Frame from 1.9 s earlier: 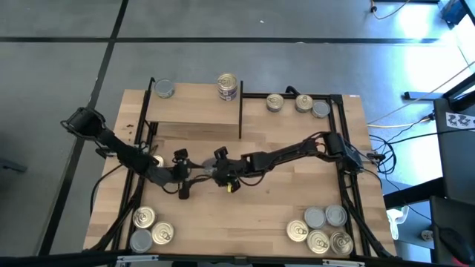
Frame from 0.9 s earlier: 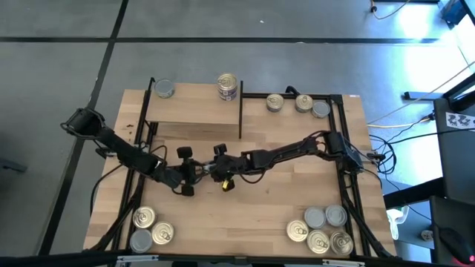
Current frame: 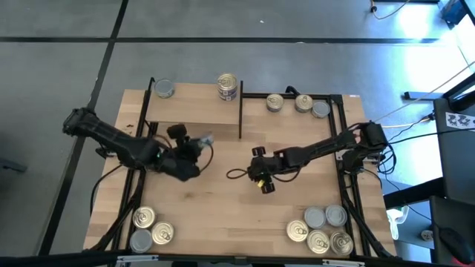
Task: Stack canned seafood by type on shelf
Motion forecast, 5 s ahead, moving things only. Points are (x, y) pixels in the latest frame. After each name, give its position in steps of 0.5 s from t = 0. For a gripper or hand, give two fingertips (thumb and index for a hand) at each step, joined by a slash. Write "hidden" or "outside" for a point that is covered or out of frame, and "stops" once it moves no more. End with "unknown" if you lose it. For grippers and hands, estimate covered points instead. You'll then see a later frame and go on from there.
grey-lidded seafood can: (204, 141) hidden hidden hidden hidden hidden hidden (163, 84) stops
robot's left gripper: (200, 139)/(202, 146) (182, 102)/(187, 108) (166, 85)/(171, 90) (161, 82)/(166, 87) (162, 81)/(169, 89) (162, 83)/(169, 93) (163, 84)/(170, 94) (182, 105)/(188, 116) (173, 153)/(176, 160) (158, 165)/(160, 170) (156, 160)/(157, 163)

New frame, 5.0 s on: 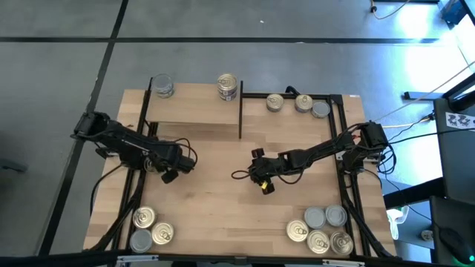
gold pull-tab can: (154, 164) (158, 165) (160, 166) hidden hidden hidden (229, 178) (229, 178) (229, 178) (227, 177) (226, 174)
robot's left gripper: (156, 160)/(157, 163) (160, 161)/(161, 163) (170, 163)/(171, 165) (190, 166)/(191, 168) (213, 167)/(214, 169) (234, 176)/(234, 178) (223, 175)/(223, 175) (222, 176)/(222, 176) (223, 176)/(223, 176) (221, 175)/(221, 175) (219, 171)/(219, 171)
robot's right gripper: (250, 178)/(248, 169) (250, 178)/(247, 169) (250, 178)/(247, 169) (250, 178)/(247, 169) (250, 178)/(247, 169) (250, 178)/(248, 169) (248, 177)/(246, 168) (242, 180)/(240, 170) (242, 185)/(237, 169) (242, 189)/(235, 175) (235, 181)/(229, 170)

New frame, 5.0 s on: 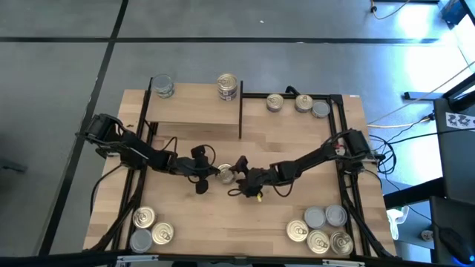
gold pull-tab can: (226, 174) (226, 174) (229, 174) (231, 174) (234, 169) (232, 145) (227, 123) (224, 115) (224, 116) (224, 116) (227, 112)
robot's left gripper: (219, 171)/(219, 171) (219, 171)/(219, 171) (219, 171)/(219, 171) (219, 169)/(220, 172) (221, 165)/(222, 171) (217, 163)/(218, 169) (210, 162)/(212, 167) stops
robot's right gripper: (235, 181)/(229, 170) (233, 178)/(226, 169) (231, 178)/(227, 172) (233, 179)/(230, 172) (240, 174)/(236, 167) (240, 158)/(239, 150) (229, 128)/(230, 119) (224, 123)/(226, 114) (226, 121)/(228, 112) (226, 123)/(229, 110) (228, 119)/(231, 108)

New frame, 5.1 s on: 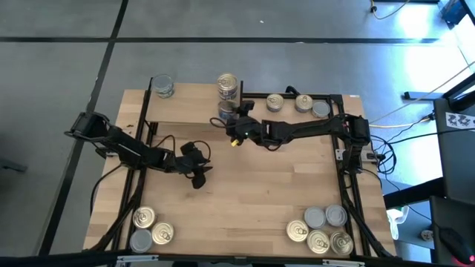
gold pull-tab can: (163, 233) (163, 233) (163, 233) (163, 233) (163, 233) (163, 233) (163, 233) hidden (163, 233) (180, 217) (206, 201)
robot's left gripper: (210, 162)/(212, 167) (210, 162)/(212, 167) (210, 162)/(212, 167) (211, 162)/(213, 168) (220, 157)/(222, 164) (228, 166)/(226, 180) (203, 195)/(201, 209) (176, 215)/(177, 229) (160, 213)/(161, 227) (179, 198)/(180, 211) (208, 180)/(209, 192)
robot's right gripper: (228, 119)/(231, 108) (228, 123)/(230, 112) (229, 120)/(231, 110) (239, 165)/(237, 154) (258, 177)/(256, 166) (255, 178)/(254, 167) (251, 179)/(250, 168) (251, 179)/(249, 168) stops

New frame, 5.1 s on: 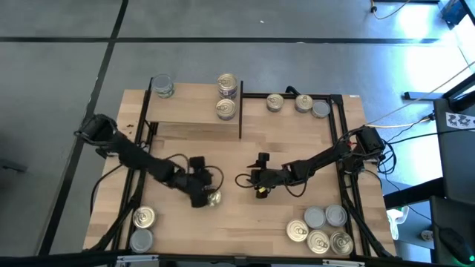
gold pull-tab can: (212, 197) (223, 186) stops
hand on the right: outside outside outside outside outside outside outside outside outside (158, 2)/(162, 4) (131, 30)/(137, 32)
robot's left gripper: (214, 175)/(214, 188) (219, 169)/(220, 182) (214, 178)/(215, 187) (216, 182)/(216, 185) (216, 188)/(216, 188) (219, 186)/(219, 187) stops
robot's right gripper: (246, 179)/(247, 168) (245, 179)/(247, 168) (245, 179)/(246, 167) (240, 184)/(240, 171) (240, 189)/(239, 172) (237, 194)/(233, 178) (238, 195)/(234, 179) (238, 196)/(232, 182) (236, 195)/(230, 183) (235, 193)/(229, 181) (232, 189)/(225, 179)

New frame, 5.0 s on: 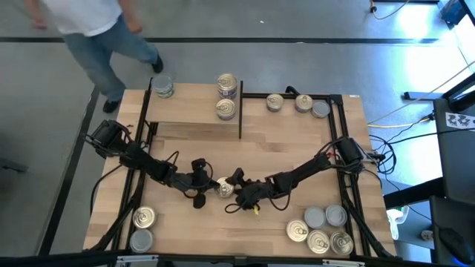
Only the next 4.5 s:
gold pull-tab can: (224, 188) (224, 187) (226, 172) (228, 157) (228, 134) (227, 110) stops
hand on the left: (45, 26)/(40, 29) (10, 65)/(5, 69) outside outside outside outside outside outside outside outside
hand on the right: (131, 30)/(137, 32) (85, 79)/(91, 82) (57, 117)/(64, 120) (28, 155)/(36, 158) (25, 179)/(34, 179) (28, 215)/(37, 212) outside outside outside outside
robot's left gripper: (218, 185)/(218, 185) (218, 183)/(218, 183) (217, 178)/(218, 185) (211, 175)/(212, 182) (212, 170)/(213, 178) stops
robot's right gripper: (232, 189)/(225, 179) (230, 189)/(227, 182) (233, 190)/(230, 182) (235, 177)/(234, 169) (231, 135)/(232, 126) (231, 115)/(232, 105) (232, 112)/(233, 102) (231, 111)/(232, 101) (230, 114)/(232, 101) (230, 115)/(232, 102)

